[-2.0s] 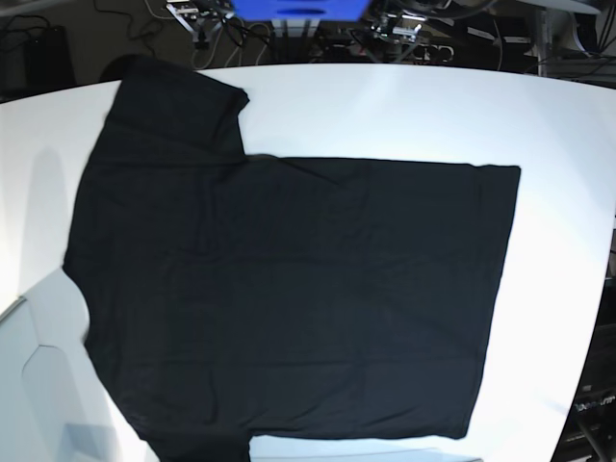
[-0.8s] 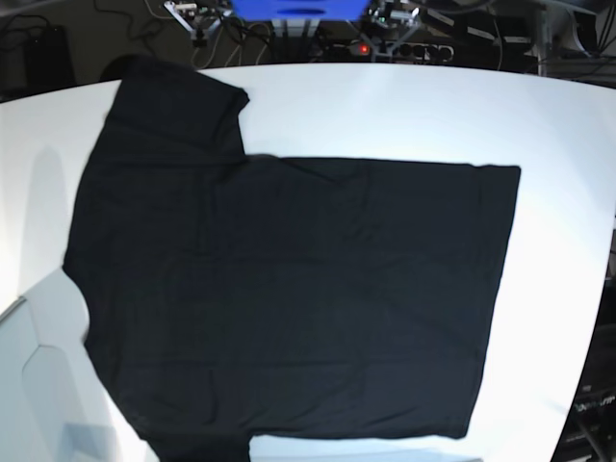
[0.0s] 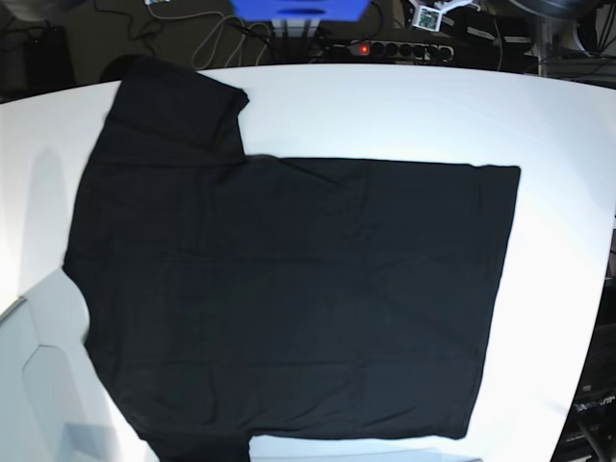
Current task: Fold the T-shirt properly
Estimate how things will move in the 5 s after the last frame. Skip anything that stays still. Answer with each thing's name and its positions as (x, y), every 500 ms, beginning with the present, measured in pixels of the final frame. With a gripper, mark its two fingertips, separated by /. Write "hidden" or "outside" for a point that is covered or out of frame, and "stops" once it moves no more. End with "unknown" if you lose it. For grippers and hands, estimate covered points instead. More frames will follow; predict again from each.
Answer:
robot's left gripper: (408, 20)/(408, 20) (467, 73)/(455, 71) (556, 146)/(538, 154) (538, 168)/(525, 178) (519, 178)/(504, 186) (518, 166)/(503, 173) (512, 168)/(511, 169) (510, 164)/(509, 164) stops
robot's right gripper: outside (135, 34)/(134, 34) (141, 70)/(116, 73) (140, 76)/(115, 79) (140, 76)/(115, 79) (140, 77)/(115, 79) (139, 91)/(114, 93) (125, 115)/(92, 115) (127, 122)/(95, 123) (141, 115)/(115, 118) (120, 111)/(118, 111)

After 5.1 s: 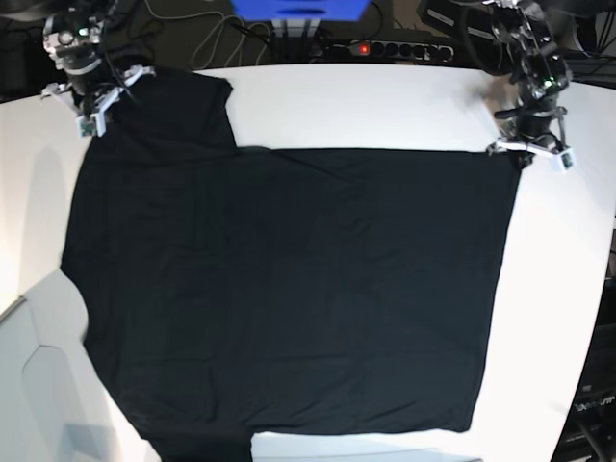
black T-shirt: (273, 274) (277, 270) (279, 281) (280, 291) (287, 310) (287, 317) stops
robot's left gripper: (519, 161)/(518, 162) (538, 160)/(537, 161) (539, 149)/(539, 149) (546, 184)/(545, 185) (551, 230)/(550, 231) (539, 248)/(538, 249) (538, 262)/(537, 263) (534, 263)/(532, 264) (541, 231)/(520, 250) (518, 227)/(497, 244) (501, 232)/(499, 234)
robot's right gripper: (113, 118)/(112, 118) (106, 135)/(104, 135) (93, 130)/(92, 130) (92, 219)/(91, 219) (117, 292)/(115, 293) (130, 329)/(129, 329) (134, 343)/(133, 344) (139, 343)/(137, 343) (157, 327)/(130, 336) (140, 290)/(113, 300) (88, 256)/(64, 258)

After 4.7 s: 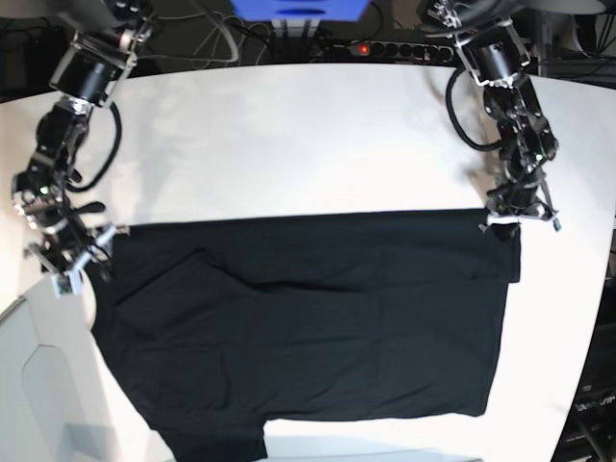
black T-shirt: (286, 320) (285, 320) (284, 318) (282, 311) (282, 326) (274, 269) (274, 222) (276, 205) stops
robot's left gripper: (504, 232)/(498, 236) (501, 232)/(499, 234) (506, 229)/(504, 230) (527, 236)/(525, 237) (529, 263)/(527, 264) (516, 183)/(514, 184) (519, 119)/(517, 120) (521, 112)/(519, 113) (532, 103)/(512, 113) (574, 143)/(553, 159) (581, 223)/(561, 245)
robot's right gripper: (112, 278)/(85, 284) (93, 247)/(70, 248) (82, 245)/(78, 246) (55, 254)/(51, 255) (47, 314)/(43, 316) (50, 198)/(45, 199) (57, 139)/(53, 141) (63, 123)/(59, 124) (69, 123)/(51, 128) (48, 209)/(23, 213) (106, 322)/(84, 325)

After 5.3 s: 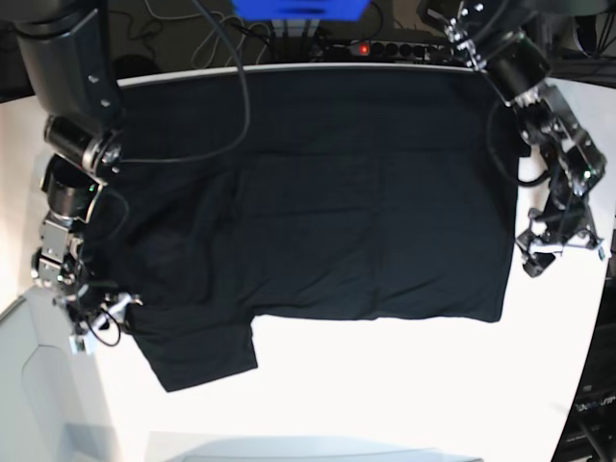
black T-shirt: (275, 204) (275, 204) (275, 204) (275, 204) (275, 204) (275, 204) (280, 195) (281, 181) (280, 165) stops
robot's left gripper: (554, 252)/(532, 271) (531, 281)/(507, 297) (498, 305)/(471, 315) (502, 306)/(475, 316) (495, 304)/(494, 305) (488, 313)/(487, 314) (516, 301)/(515, 302) (530, 248)/(529, 248) (512, 208)/(511, 209) (530, 197)/(503, 210) (529, 203)/(503, 217)
robot's right gripper: (129, 329)/(109, 328) (120, 316)/(100, 314) (117, 307)/(113, 306) (123, 308)/(121, 307) (122, 308)/(120, 308) (114, 321)/(112, 321) (96, 311)/(94, 311) (82, 271)/(79, 272) (85, 234)/(83, 234) (100, 222)/(86, 225) (108, 233)/(89, 238)

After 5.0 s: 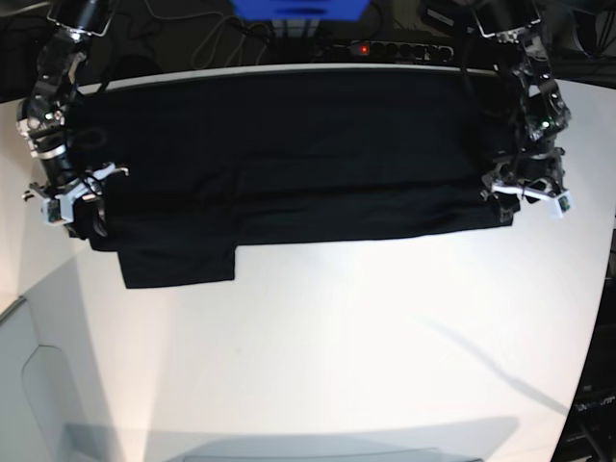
robot's left gripper: (529, 203)/(503, 217) (526, 207)/(514, 214) (525, 213)/(513, 220) (524, 212)/(512, 219) (513, 213)/(509, 215) (515, 213)/(514, 213) (518, 218)/(517, 218) stops
robot's right gripper: (108, 233)/(89, 238) (108, 234)/(89, 238) (108, 231)/(89, 235) (107, 238)/(88, 242) (107, 238)/(88, 242) (104, 261)/(84, 265) (100, 299)/(79, 301) (129, 275)/(107, 279) (133, 262)/(112, 266) (131, 293)/(130, 293) (129, 281)/(127, 282)

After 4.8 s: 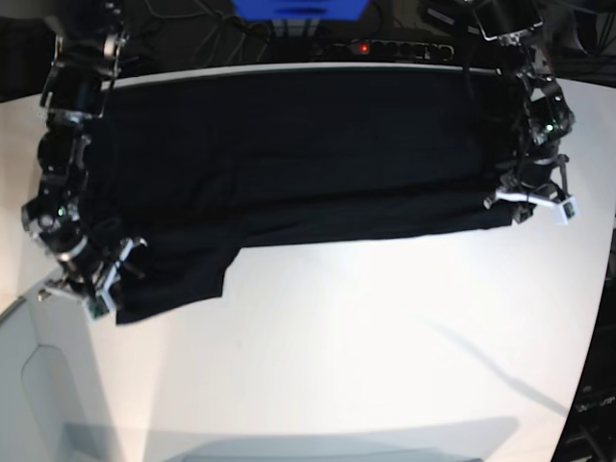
black T-shirt: (278, 167) (286, 159) (289, 153) (286, 147) stops
robot's left gripper: (519, 220)/(518, 220) (525, 224)/(524, 225) (541, 217)/(540, 217) (536, 199)/(535, 200) (538, 199)/(536, 200) (540, 208)/(539, 208) (539, 204)/(538, 204) (532, 167)/(531, 167) (529, 157)/(528, 158) stops
robot's right gripper: (120, 308)/(119, 309) (108, 233)/(106, 234) (87, 152)/(85, 152) (63, 126)/(61, 126) (97, 94)/(95, 95) (128, 63)/(126, 64) (117, 58)/(115, 59) (68, 108)/(66, 108) (95, 128)/(93, 128) (158, 117)/(136, 130) (150, 115)/(137, 122)

